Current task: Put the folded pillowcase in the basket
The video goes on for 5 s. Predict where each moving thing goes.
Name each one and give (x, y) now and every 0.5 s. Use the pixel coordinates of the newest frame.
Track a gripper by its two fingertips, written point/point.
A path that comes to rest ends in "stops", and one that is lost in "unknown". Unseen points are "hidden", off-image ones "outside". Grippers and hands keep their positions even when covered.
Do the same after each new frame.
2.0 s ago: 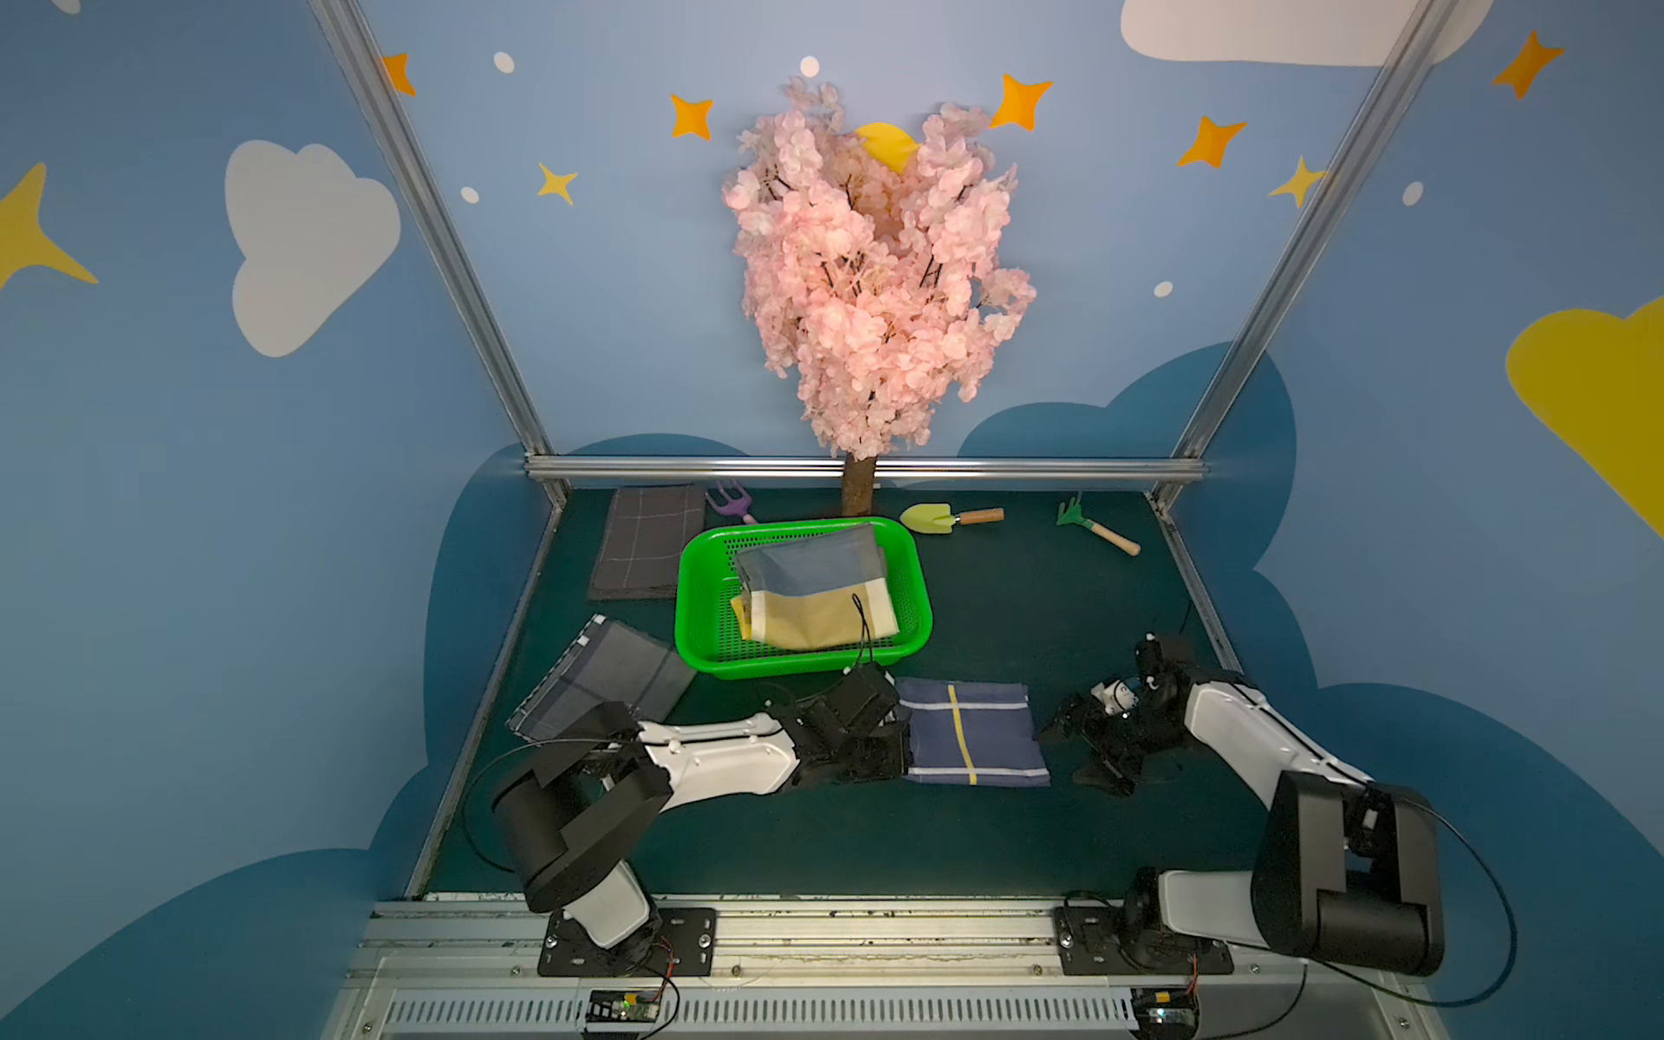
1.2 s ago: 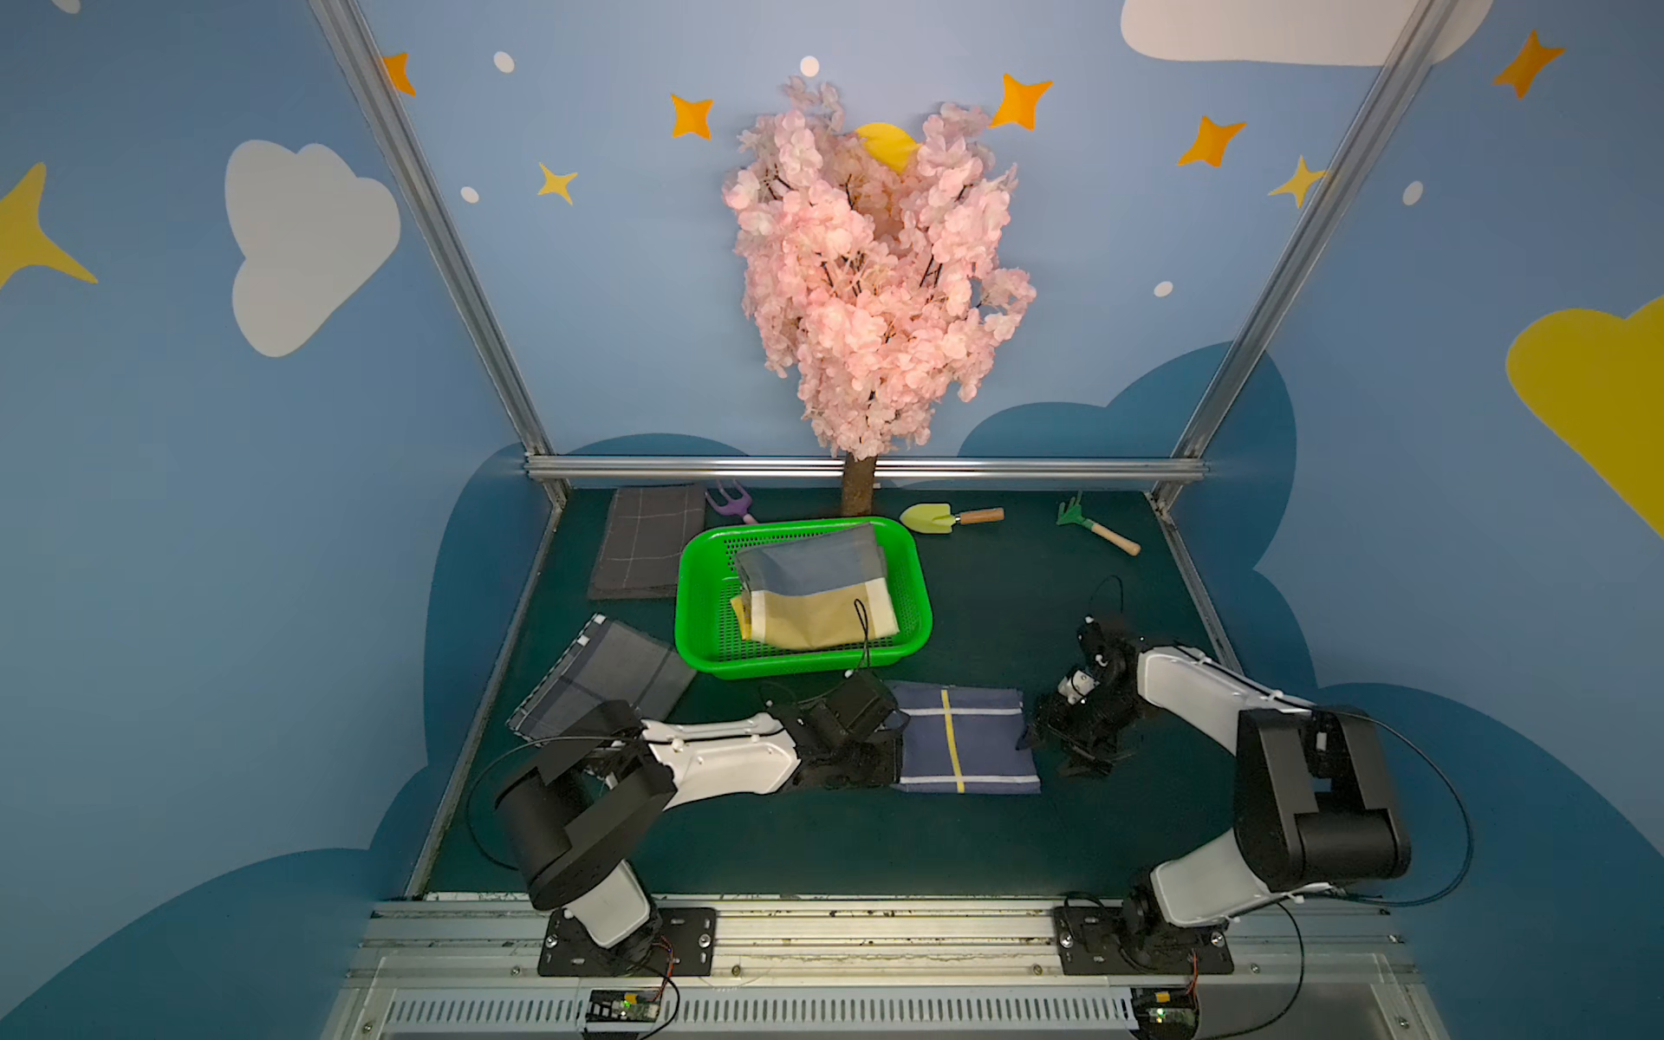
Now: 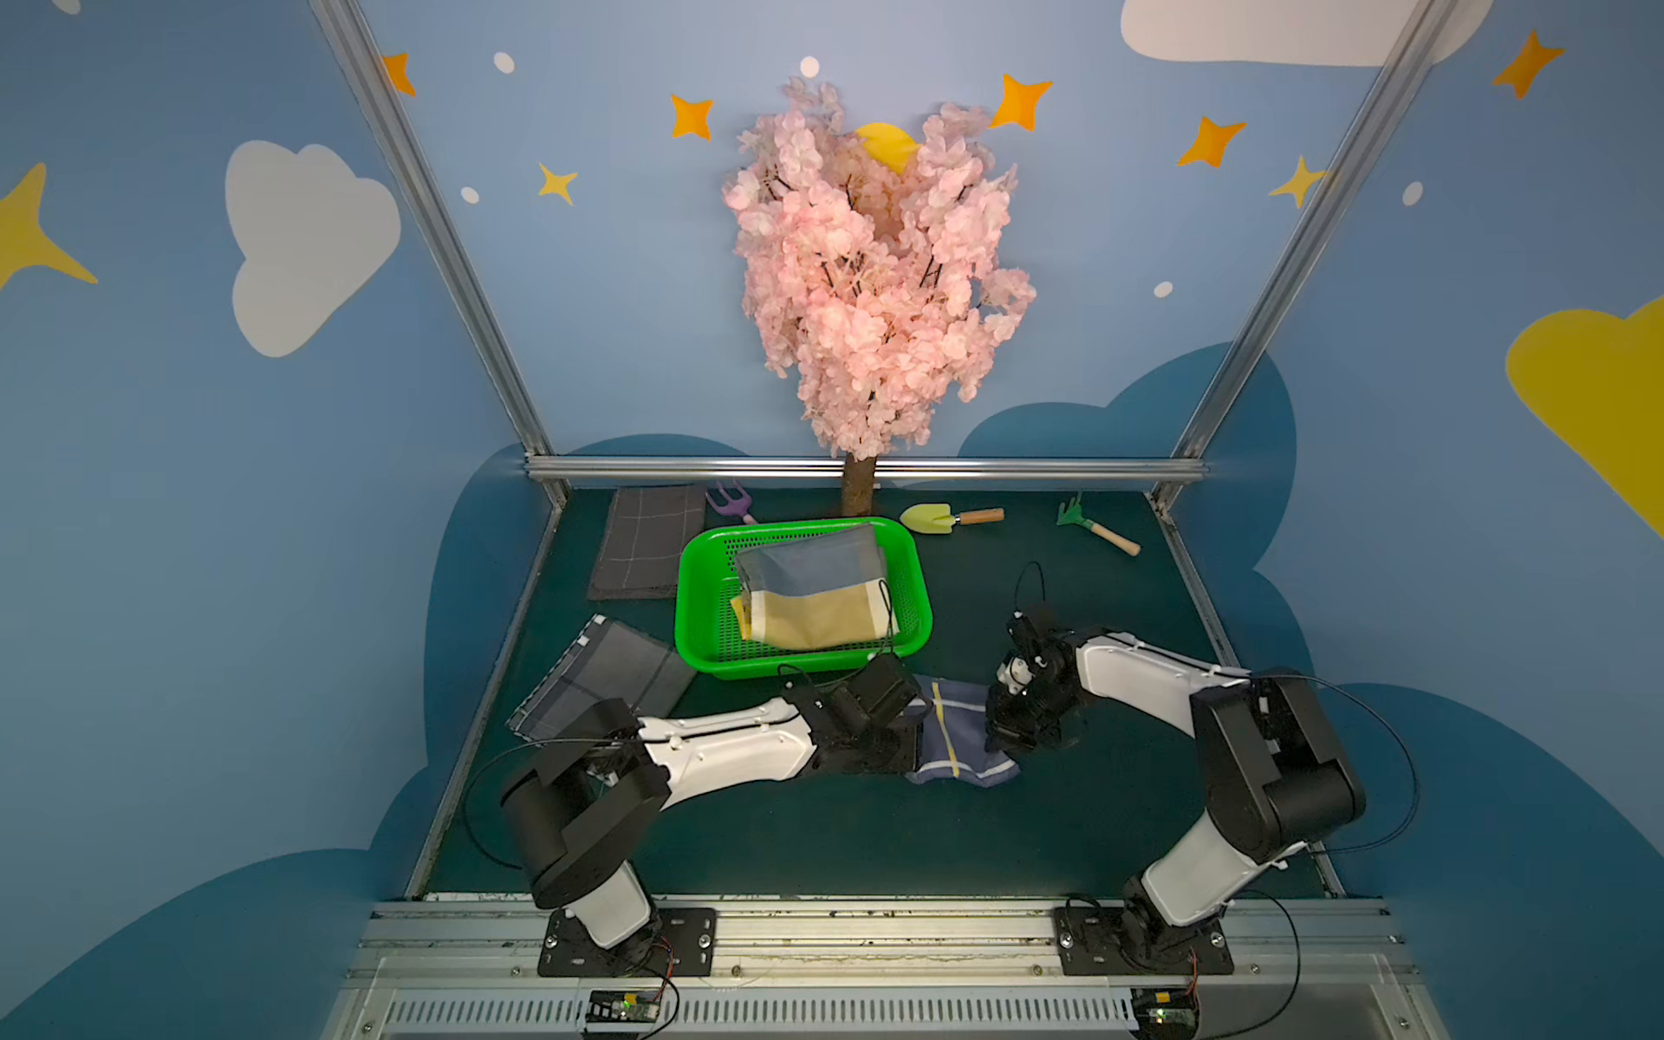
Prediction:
navy striped pillowcase: (959, 731) (931, 675) (895, 612) (851, 573) (824, 584) (817, 595) (814, 595) (814, 595) (815, 596) (834, 601) (877, 608)
green plastic basket: (803, 595) (803, 595) (803, 595) (803, 595) (803, 595) (803, 595) (803, 595) (803, 595) (804, 596) (823, 601) (866, 606)
yellow and gray pillowcase: (814, 590) (814, 590) (814, 590) (814, 590) (814, 590) (814, 590) (814, 590) (814, 590) (815, 591) (833, 596) (874, 603)
robot's left gripper: (917, 750)/(917, 750) (938, 731)/(938, 731) (910, 614)/(910, 614) (798, 598)/(798, 598) (780, 608)/(780, 608) (754, 627)/(775, 623) (731, 615)/(759, 608) (721, 644)/(749, 638) (717, 653)/(745, 646) stops
robot's right gripper: (988, 749)/(989, 749) (997, 696)/(997, 696) (953, 627)/(953, 627) (875, 580)/(875, 580) (859, 584)/(859, 584) (847, 595)/(873, 597) (852, 604)/(890, 605) (884, 591)/(929, 594) (918, 615)/(921, 615) (936, 626)/(942, 627) (989, 640)/(995, 641)

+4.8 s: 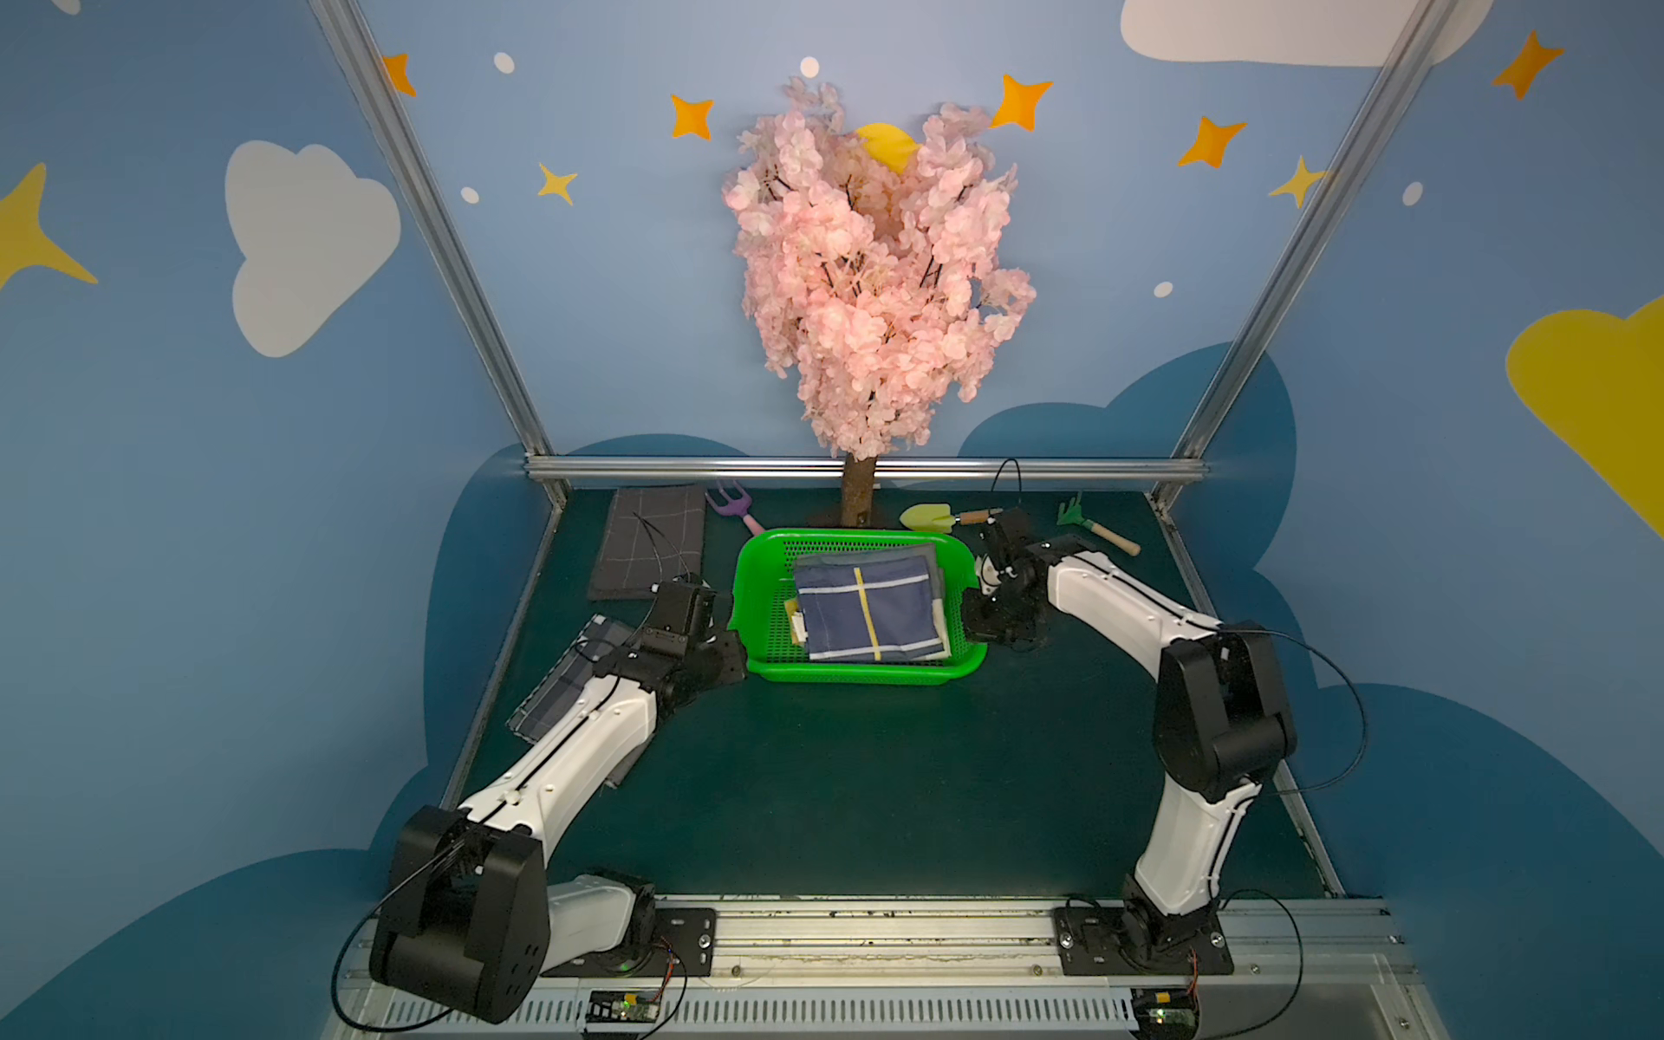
navy striped pillowcase: (868, 608) (894, 608) stops
gray pillowcase with patterned edge: (603, 697) (603, 697) (603, 697) (603, 697) (603, 697) (603, 697) (602, 704) (630, 691) (703, 708) (720, 728) (749, 741)
yellow and gray pillowcase: (866, 603) (891, 603) stops
robot's left gripper: (714, 657)/(743, 650) (697, 661)/(733, 652) (621, 664)/(676, 639) (586, 746)/(634, 696) (590, 804)/(627, 740) (585, 804)/(614, 739) (588, 776)/(593, 766) (621, 739)/(621, 739) (682, 770)/(682, 770) (704, 788)/(704, 788) (718, 798)/(718, 797)
robot's right gripper: (973, 639)/(979, 640) (1000, 641)/(1026, 646) (998, 607)/(1053, 607) (823, 629)/(870, 610) (734, 674)/(775, 648) (731, 676)/(772, 650) (732, 675)/(774, 649) (733, 676)/(775, 650) (756, 718)/(800, 691) (813, 745)/(859, 725) (841, 722)/(887, 711)

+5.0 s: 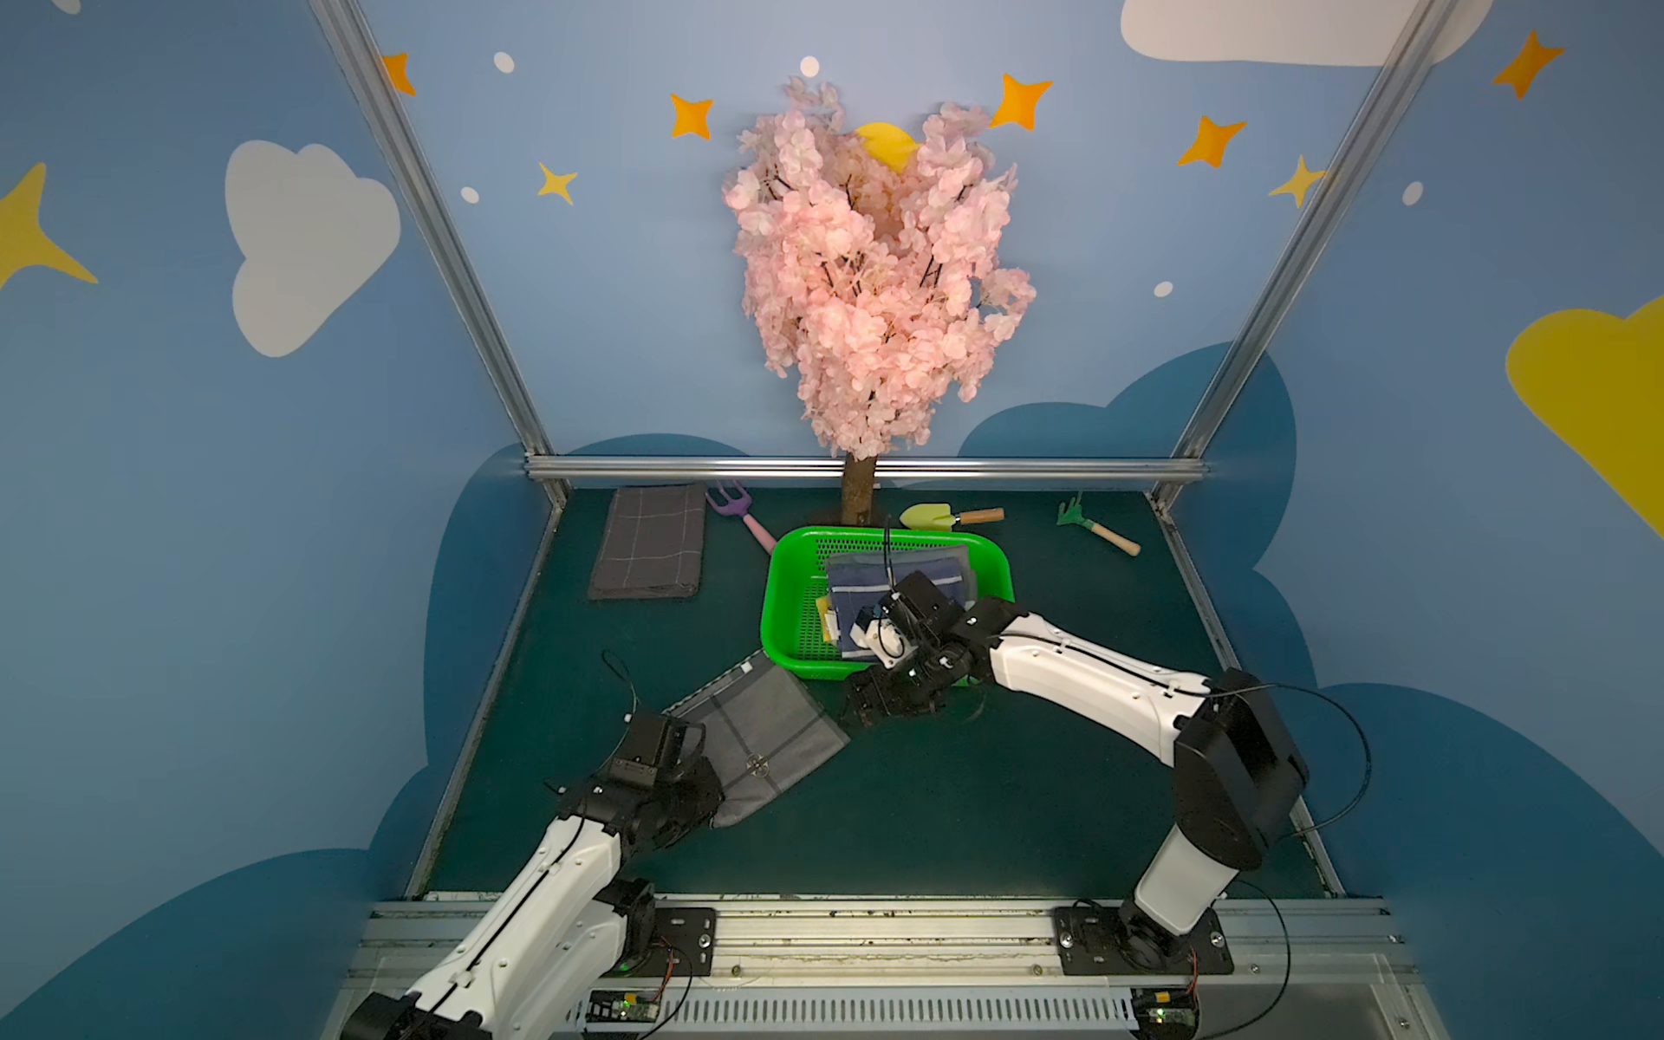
gray pillowcase with patterned edge: (749, 741) (764, 764) (787, 774) (807, 782) (817, 788) (822, 788) (830, 786) (845, 781) (859, 778) stops
robot's left gripper: (718, 798)/(718, 797) (728, 824)/(728, 824) (752, 830)/(752, 830) (765, 830)/(765, 830) (764, 829)/(764, 829) (768, 834)/(768, 834) (775, 833)/(775, 833) (792, 830)/(792, 830) (786, 822)/(821, 822) (763, 816)/(802, 813) (770, 811)/(809, 807)
robot's right gripper: (841, 722)/(887, 711) (842, 738)/(888, 728) (840, 743)/(886, 734) (814, 755)/(859, 742) (827, 762)/(875, 747) (833, 733)/(881, 718) (829, 736)/(877, 720) (879, 760)/(930, 746) (870, 771)/(920, 764) (891, 759)/(941, 754) (879, 760)/(927, 757)

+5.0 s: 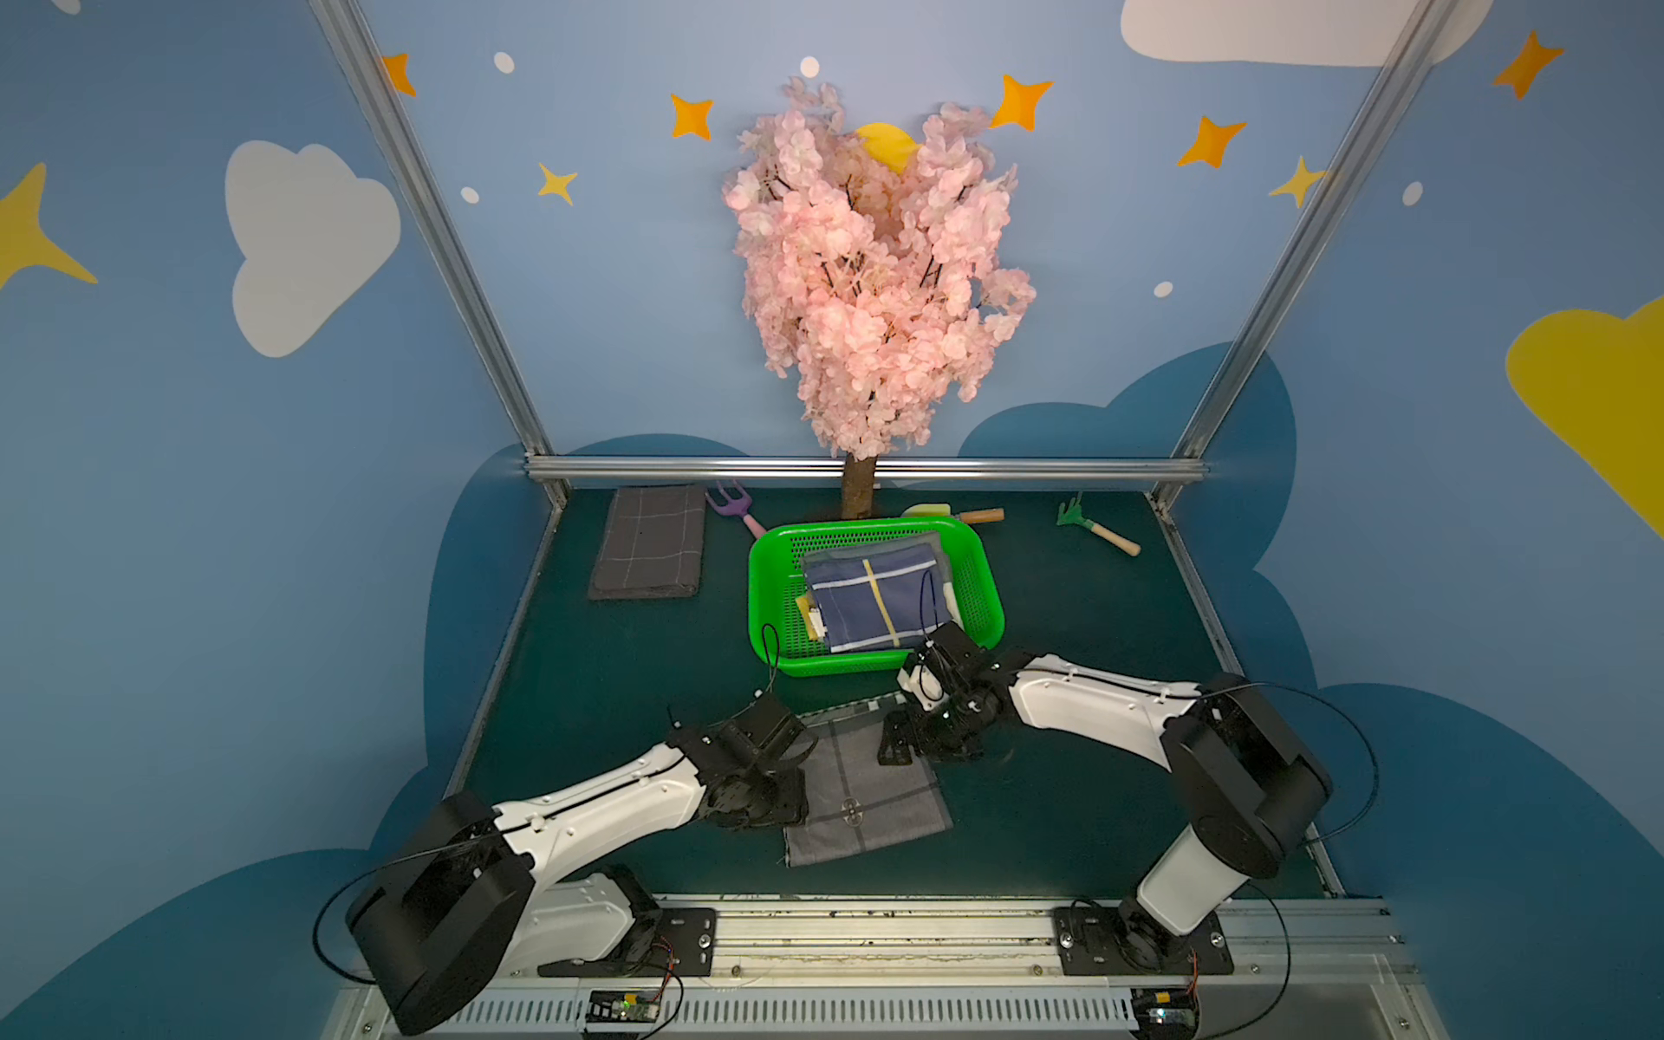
gray pillowcase with patterned edge: (861, 777) (863, 777) (866, 772) (877, 687) (881, 602) (881, 574) (879, 586) stops
robot's left gripper: (769, 812)/(808, 808) (812, 797)/(812, 797) (818, 782)/(818, 782) (835, 689)/(835, 689) (840, 606)/(841, 606) (843, 584)/(844, 584) (823, 595)/(850, 590) (769, 567)/(805, 558) (660, 577)/(693, 549) (632, 590)/(657, 550) (633, 599)/(650, 560)
robot's right gripper: (881, 760)/(929, 757) (891, 767)/(914, 765) (908, 762)/(908, 762) (920, 665)/(921, 665) (931, 587)/(931, 587) (922, 564)/(922, 564) (914, 580)/(938, 582) (925, 560)/(970, 562) (954, 566)/(1005, 567) (955, 588)/(1006, 589) (953, 593)/(1003, 594)

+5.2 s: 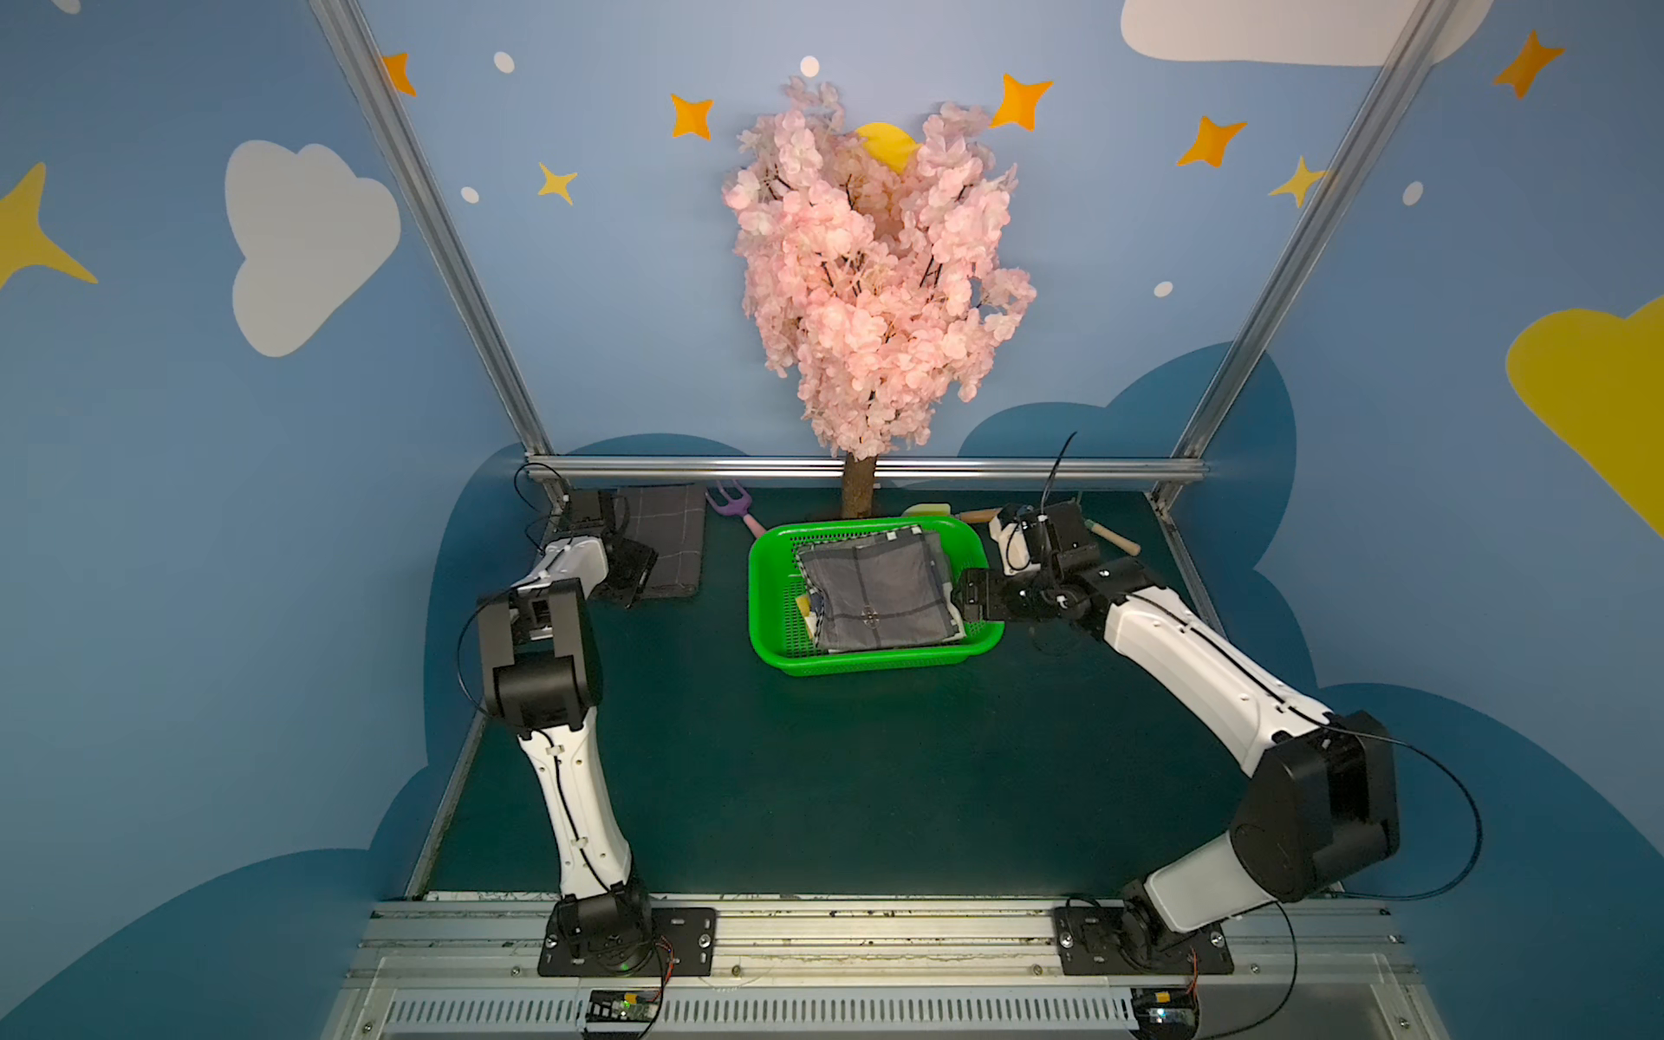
dark gray checked pillowcase: (647, 541) (649, 559) (662, 606) (690, 673) (702, 708) (702, 712) (702, 712) (702, 712) (700, 713) (695, 715) (680, 717)
robot's left gripper: (635, 591)/(646, 565) (639, 581)/(640, 581) (646, 634)/(647, 634) (677, 710)/(681, 706) (684, 792)/(711, 766) (657, 725)/(703, 681) (640, 721)/(678, 676) (631, 724)/(669, 679) (633, 726)/(670, 682) (643, 717)/(647, 711) (650, 712)/(651, 712)
robot's right gripper: (955, 596)/(1005, 597) (959, 600)/(1010, 601) (958, 598)/(1008, 600) (960, 590)/(1009, 591) (950, 603)/(998, 603) (847, 714)/(893, 707) (740, 742)/(787, 737) (721, 749)/(769, 744) (717, 760)/(762, 756) (736, 764)/(741, 764) (721, 764)/(722, 764)

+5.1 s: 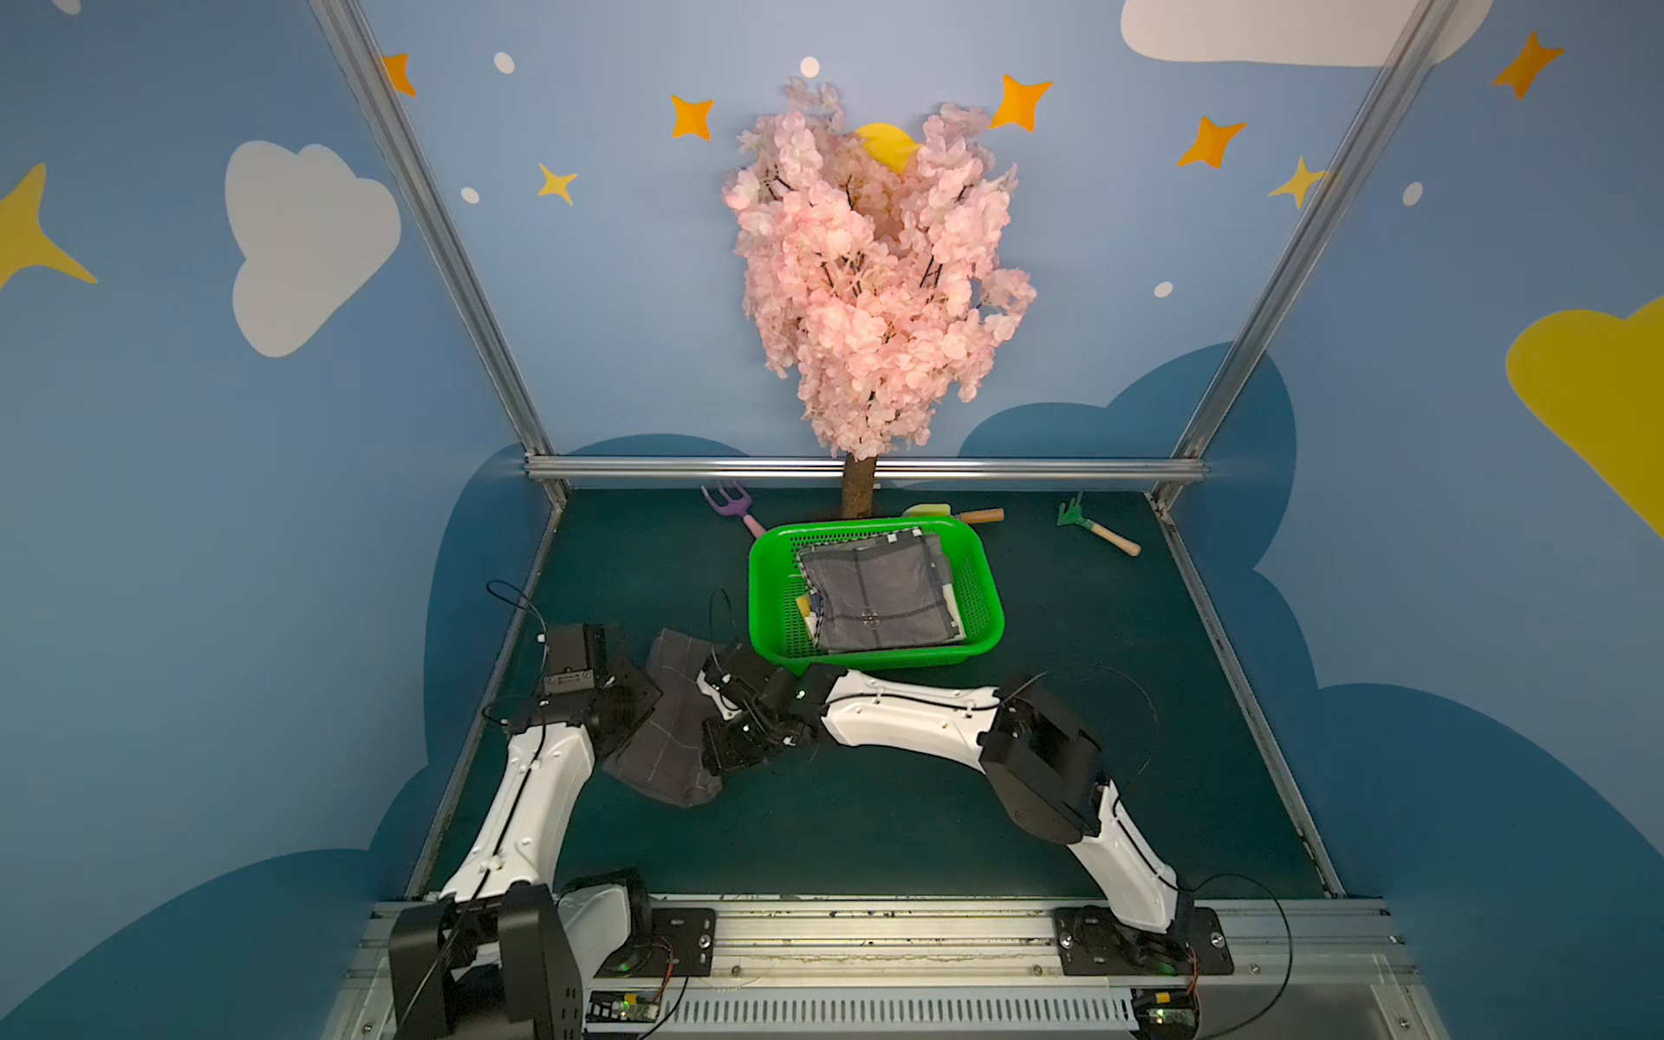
dark gray checked pillowcase: (673, 718) (653, 702) (660, 645) (714, 590) (790, 561) (850, 560) (875, 568) stops
robot's left gripper: (643, 698)/(643, 697) (630, 684)/(630, 683) (625, 614)/(625, 614) (687, 569)/(687, 569) (753, 535)/(753, 535) (815, 548)/(815, 548) (824, 562)/(825, 562) (798, 586)/(827, 571) (708, 536)/(771, 517) (638, 612)/(704, 602) (627, 624)/(688, 617)
robot's right gripper: (705, 762)/(705, 762) (680, 720)/(681, 720) (697, 687)/(697, 687) (744, 619)/(744, 619) (835, 587)/(835, 587) (899, 582)/(899, 582) (926, 589)/(927, 589) (921, 615)/(949, 616) (958, 573)/(1021, 573) (1091, 589)/(1158, 600) (1084, 618)/(1148, 623)

